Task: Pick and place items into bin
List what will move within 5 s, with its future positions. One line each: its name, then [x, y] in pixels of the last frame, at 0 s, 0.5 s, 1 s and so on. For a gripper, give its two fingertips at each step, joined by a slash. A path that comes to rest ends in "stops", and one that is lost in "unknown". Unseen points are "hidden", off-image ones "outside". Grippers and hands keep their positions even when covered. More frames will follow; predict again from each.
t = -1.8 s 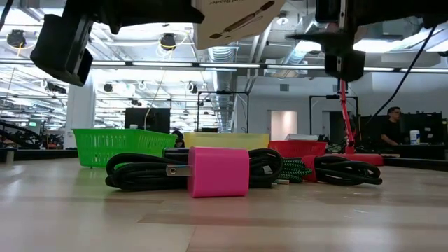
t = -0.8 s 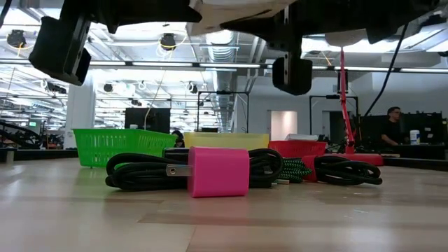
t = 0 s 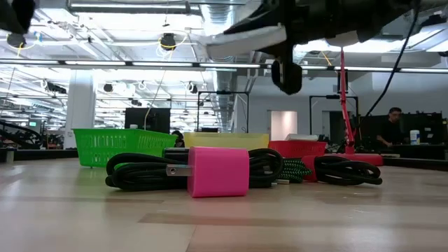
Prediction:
white cardboard box: [242, 42] [294, 74] [305, 90] [303, 108] [297, 115] [299, 121] [292, 129] [289, 135] stops
robot's left gripper: outside outside outside outside outside outside outside outside outside outside [182, 15]/[179, 7]
robot's right gripper: [226, 37]/[226, 43] [287, 67]/[289, 68] [297, 88]/[298, 87] [294, 106]/[295, 104] [292, 117]/[292, 115] [293, 121]/[292, 114] [292, 119]/[291, 107] [289, 81]/[292, 70] [316, 6]/[318, 15] [352, 12]/[345, 29] [351, 34]/[345, 55]

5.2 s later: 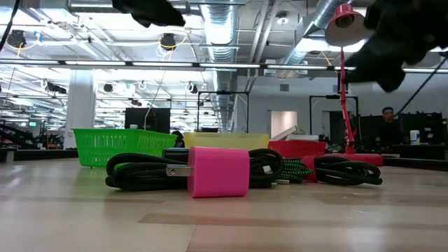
black cable with red strap: [323, 170] [323, 170] [321, 172] [321, 172] [321, 172] [320, 172] [319, 172] [308, 160] [252, 95] [243, 97] hidden
green and black braided cable: [230, 170] [230, 170] [224, 171] [223, 171] [222, 171] stops
robot's left gripper: [184, 24]/[182, 21] [184, 14]/[181, 6] [180, 8]/[177, 0] [178, 19]/[176, 13] [169, 34]/[166, 29] stops
robot's right gripper: [344, 67]/[341, 81] [335, 104]/[333, 115] [315, 159]/[316, 158] [313, 123]/[311, 127] [321, 123]/[319, 134] [331, 174]/[331, 173] [331, 183]/[332, 180] [324, 166]/[325, 165] [266, 98]/[266, 97] [254, 102]/[255, 101] [244, 98]/[247, 96]

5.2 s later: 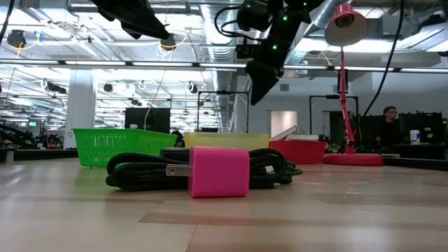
coiled black cable: [196, 170] [196, 170] [196, 170] [196, 170] [196, 170] [196, 170] [197, 171] [199, 142] [222, 60] [228, 87] [244, 127]
robot's right gripper: [252, 103]/[256, 101] [263, 94]/[255, 97] [268, 89]/[255, 95] [270, 143]/[254, 142] [260, 138]/[246, 138] [264, 131]/[247, 134] [267, 165]/[251, 163] [254, 136]/[253, 137] [253, 60]/[253, 60] [246, 88]/[246, 88] [246, 110]/[246, 110]

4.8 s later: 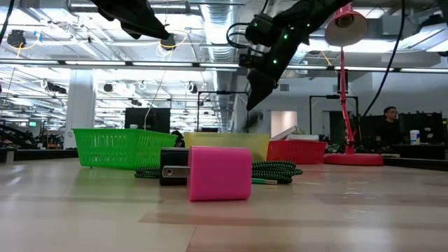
robot's right gripper: [247, 108]/[248, 108] [243, 109]/[244, 108] [241, 113]/[238, 115] [230, 111]/[227, 115] [227, 103]/[223, 108] [223, 156]/[219, 157] [226, 172]/[224, 172] [224, 108]/[225, 107] [236, 91]/[238, 91] [233, 108]/[235, 108] [236, 105]/[235, 105]

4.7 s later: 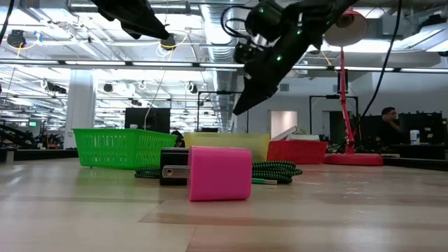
black wall charger: [185, 167] [185, 167] [180, 167] [174, 167] stops
robot's right gripper: [235, 113]/[236, 113] [237, 106]/[235, 107] [233, 171]/[231, 170] [235, 155]/[231, 158] [240, 158]/[235, 161] [242, 159]/[237, 162] [242, 159]/[237, 162] [242, 160]/[238, 162] [241, 160]/[239, 162] [246, 162]/[245, 163] [266, 173]/[263, 174]

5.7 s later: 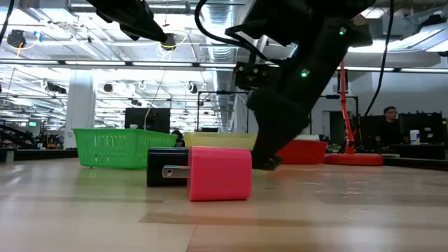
green and black braided cable: [224, 159] [222, 141] [223, 103] [228, 100] [246, 121] hidden hidden hidden hidden hidden hidden
robot's left gripper: [166, 39]/[162, 35] [166, 39]/[163, 35] [166, 39]/[163, 35] [166, 39]/[163, 35] [166, 39]/[163, 35] [166, 39]/[163, 35] [166, 39]/[162, 35] [166, 39]/[162, 35] [174, 27]/[171, 23] [177, 20]/[174, 14] [182, 73]/[181, 70]
robot's right gripper: [253, 165]/[254, 164] [244, 150]/[246, 150] [241, 113]/[243, 112] [242, 95]/[244, 94] [246, 102]/[250, 100] [250, 102]/[252, 98] [303, 96]/[303, 90] [285, 69]/[286, 64] [300, 120]/[303, 115] [309, 31]/[306, 44] [331, 81]/[329, 86]

